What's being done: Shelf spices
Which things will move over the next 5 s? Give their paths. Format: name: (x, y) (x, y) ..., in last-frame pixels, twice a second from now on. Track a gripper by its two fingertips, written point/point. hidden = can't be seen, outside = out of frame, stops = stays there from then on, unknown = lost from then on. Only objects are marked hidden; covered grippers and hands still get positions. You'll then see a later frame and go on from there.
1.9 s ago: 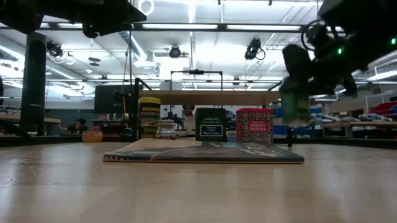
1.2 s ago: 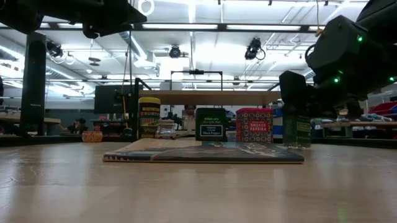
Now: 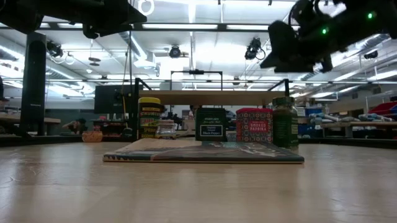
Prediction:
robot's left gripper: (133, 27)/(147, 19) (135, 26)/(148, 16) (142, 36)/(155, 30) (151, 17)/(160, 4) (143, 17)/(154, 5) (143, 42)/(154, 32) (163, 30)/(169, 20) (175, 23)/(177, 21) (175, 51)/(175, 51) (174, 74)/(176, 71) (178, 95)/(178, 98)
robot's right gripper: (261, 66)/(274, 70) (274, 18)/(280, 19) (292, 4)/(292, 4) outside (322, 10)/(322, 10) (326, 25)/(326, 25) (323, 28)/(323, 28) (323, 28)/(323, 28) (322, 23)/(322, 23) stops

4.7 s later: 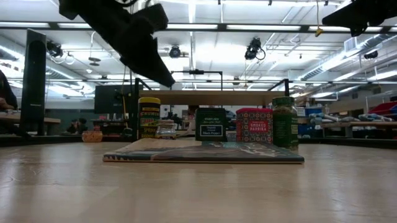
small clear glass jar: (166, 130) (166, 130) (166, 130) (168, 124) (170, 118) (172, 111) (180, 65) (172, 72) (165, 80) (163, 86) (162, 87)
robot's left gripper: (171, 85)/(173, 83) (178, 106)/(173, 114) (168, 115)/(164, 120) (168, 129)/(164, 133) (168, 132)/(165, 134) (173, 108)/(171, 109) (183, 59)/(183, 59) (172, 72)/(173, 71) (164, 79)/(166, 78) (163, 88)/(165, 87) (161, 89)/(162, 88)

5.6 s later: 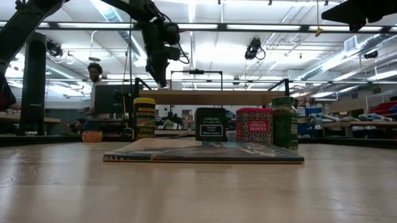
dark green black pepper tin: (211, 126) (211, 126) (211, 126) (211, 126) (211, 126) (211, 126) (211, 126) (211, 126) (211, 126) (211, 126) (215, 103)
robot's left gripper: (163, 89)/(165, 87) (163, 89)/(166, 87) (165, 84)/(169, 82) (173, 70)/(177, 68) (165, 72)/(165, 72) (168, 72)/(168, 72) (202, 52)/(202, 52) (203, 92)/(205, 89) (208, 109)/(211, 108) (206, 120)/(209, 120) (209, 114)/(209, 114)

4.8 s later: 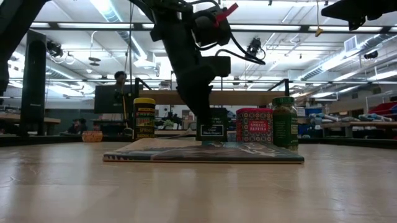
dark green black pepper tin: (212, 125) (219, 71) (203, 70) (191, 78) (186, 81) stops
robot's left gripper: (208, 126)/(210, 127) (217, 70)/(218, 68) (200, 69)/(201, 68) (189, 79)/(190, 78) (182, 82)/(183, 81) (183, 84)/(183, 84) (183, 87)/(183, 86) (181, 89)/(181, 88) (186, 76)/(187, 75) (187, 65)/(187, 63) (182, 67)/(182, 67)

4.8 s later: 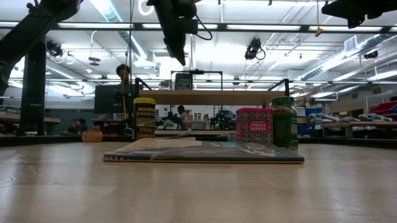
robot's left gripper: (184, 66)/(184, 65) (179, 70)/(179, 70) (179, 76)/(179, 76) (176, 77)/(176, 77) (175, 77)/(175, 77) (174, 77)/(174, 77) (195, 66)/(195, 66) (235, 49)/(236, 42) outside outside outside
robot's right gripper: (322, 11)/(322, 11) (322, 10)/(322, 11) (322, 10)/(322, 11) (322, 10)/(322, 11) (322, 10)/(322, 11) (322, 10)/(322, 11) (322, 10)/(322, 10) outside outside (264, 41)/(257, 49) (266, 94)/(254, 98)

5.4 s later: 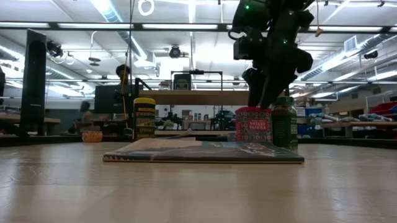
red smoked paprika tin: (254, 126) (253, 127) (253, 127) (244, 113) (227, 81) (211, 50) (209, 67) (215, 75) (212, 77) (209, 79) (208, 80)
robot's left gripper: outside outside (128, 24)/(135, 18) (147, 67)/(152, 53) (147, 75)/(151, 64) (146, 74)/(150, 64) (145, 75)/(150, 65) (145, 78)/(149, 69) stops
robot's right gripper: (263, 109)/(251, 110) (256, 101)/(245, 103) (261, 124)/(250, 125) (249, 114)/(240, 115) (222, 59)/(216, 62) (213, 43)/(214, 44) (208, 62)/(208, 62) (215, 71)/(216, 71) (210, 73)/(211, 75) (207, 74)/(207, 76) (202, 71)/(202, 71)

